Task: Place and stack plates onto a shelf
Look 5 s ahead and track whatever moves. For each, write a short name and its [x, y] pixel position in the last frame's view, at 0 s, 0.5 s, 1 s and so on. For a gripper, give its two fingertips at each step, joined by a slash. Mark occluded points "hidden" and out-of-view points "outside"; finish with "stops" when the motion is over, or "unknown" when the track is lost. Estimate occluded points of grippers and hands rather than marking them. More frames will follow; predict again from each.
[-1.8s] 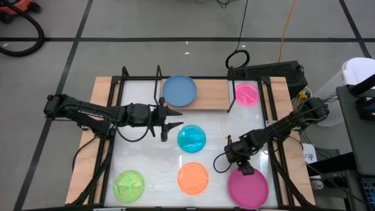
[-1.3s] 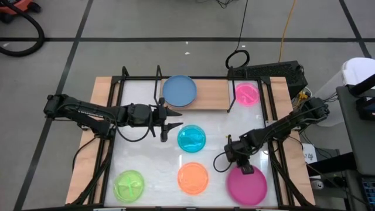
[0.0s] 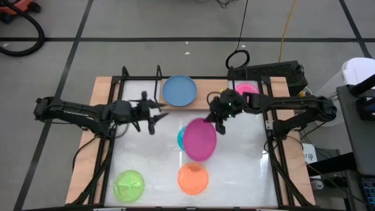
large magenta plate: [199, 139] [188, 103] [182, 94] [180, 84] [180, 86] [180, 88] stops
robot's left gripper: [167, 106]/[169, 114] [156, 100]/[158, 107] [156, 100]/[159, 107] [156, 100]/[159, 107] [157, 100]/[159, 108] [157, 100]/[159, 108] [157, 100]/[159, 108] [157, 101]/[159, 109] [157, 102]/[159, 109] [158, 102]/[160, 110] [173, 124]/[173, 132]
robot's right gripper: [204, 120]/[204, 120] [200, 88]/[200, 88] [194, 81]/[194, 81] [193, 76]/[193, 76] [193, 76]/[194, 76] [193, 74]/[193, 74] [191, 73]/[193, 72] [193, 69]/[195, 66] [217, 81]/[219, 75] [216, 97]/[217, 91] [213, 109]/[214, 103]

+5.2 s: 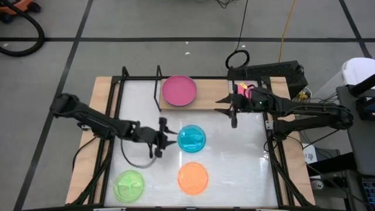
translucent teal plate: [192, 138] [192, 138] [192, 138] [191, 136] [192, 127] [197, 112] [206, 92] [214, 91] [211, 94] stops
robot's left gripper: [178, 134]/[176, 142] [184, 148]/[180, 154] [184, 144]/[181, 150] [183, 143]/[181, 145] [185, 142]/[184, 142] [189, 122]/[189, 122] [198, 105]/[198, 105] [206, 104]/[206, 104] stops

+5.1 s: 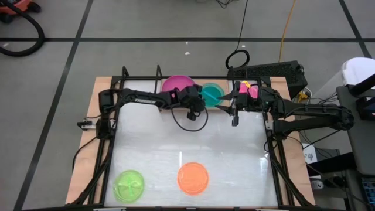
large magenta plate: [179, 90] [179, 90] [179, 90] [179, 90] [179, 90] [179, 90] [179, 90] [179, 90] [177, 90] [175, 89] [171, 88]
translucent teal plate: [211, 94] [211, 94] [211, 94] [211, 94] [211, 94] [211, 94] [211, 94] [210, 94] [209, 94] [207, 94] [203, 94]
wooden shelf with black frame: [195, 94] [195, 94] [195, 94] [195, 94] [195, 94] [195, 93] [195, 93] [195, 93] [193, 93] [190, 93] [187, 93]
robot's left gripper: [206, 100]/[204, 105] [197, 92]/[197, 98] [177, 94]/[178, 100] [169, 101]/[170, 106] stops
robot's right gripper: [216, 105]/[216, 98] [217, 104]/[217, 97] [219, 102]/[220, 95] [226, 112]/[227, 106] [236, 118]/[237, 113] [242, 110]/[244, 105] [235, 108]/[238, 103] [227, 106]/[230, 101] [225, 108]/[227, 102] [221, 102]/[224, 98] [219, 107]/[221, 102]

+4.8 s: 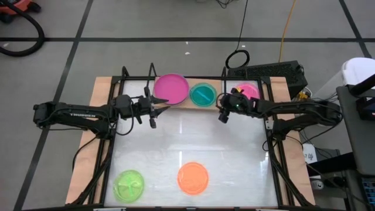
translucent pink plate: [246, 94] [246, 94] [246, 94] [246, 94] [247, 94] [247, 93] [247, 88] [244, 83] [235, 77] [215, 76] [206, 88]
robot's right gripper: [216, 105]/[218, 100] [225, 108]/[228, 103] [238, 107]/[240, 102] [241, 107]/[244, 102] [243, 106]/[246, 101] [245, 104]/[245, 104] [242, 97]/[242, 97] [237, 89]/[237, 89] [233, 83]/[233, 83] [211, 85]/[211, 85] [200, 97]/[200, 97]

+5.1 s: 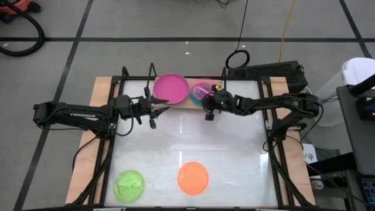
translucent green plate: [129, 186] [129, 186] [129, 186] [129, 186] [129, 186] [129, 186] [129, 186] [129, 186] [134, 187] [161, 165] [181, 132]
robot's left gripper: [169, 101]/[170, 107] [169, 102]/[170, 108] [169, 102]/[170, 108] [171, 118]/[171, 124] [165, 141]/[164, 146] [146, 167]/[144, 171] [138, 168]/[136, 173] [137, 169]/[135, 174] [138, 173]/[138, 173] [163, 151]/[163, 151] [186, 104]/[186, 104]
robot's right gripper: [200, 99]/[200, 99] [201, 101]/[201, 101] [198, 103]/[199, 99] [199, 111]/[200, 106] [201, 125]/[200, 120] [206, 129]/[205, 123] [210, 127]/[210, 122] stops

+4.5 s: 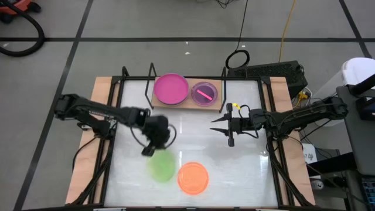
translucent green plate: [161, 165] [181, 132] [202, 99] [205, 93] stops
translucent orange plate: [193, 178] [193, 178] [193, 178] [193, 178] [193, 178] [193, 178] [193, 178] [193, 178] [193, 178] [194, 175] [197, 171]
robot's left gripper: [163, 151]/[163, 151] [186, 104]/[186, 104] [195, 82]/[195, 82] [196, 81]/[196, 81] [196, 76]/[196, 79] [175, 75]/[175, 79] [160, 96]/[160, 100] [159, 95]/[160, 99] [160, 98]/[160, 101] [160, 101]/[161, 105] [161, 105]/[161, 108]
robot's right gripper: [210, 128]/[210, 122] [210, 128]/[210, 122] [210, 125]/[210, 120] [210, 124]/[210, 119] [210, 124]/[210, 119] [211, 135]/[210, 130] [212, 156]/[210, 152] [209, 166]/[206, 163] [207, 169]/[205, 167] [213, 169]/[210, 168] [214, 169]/[211, 167]

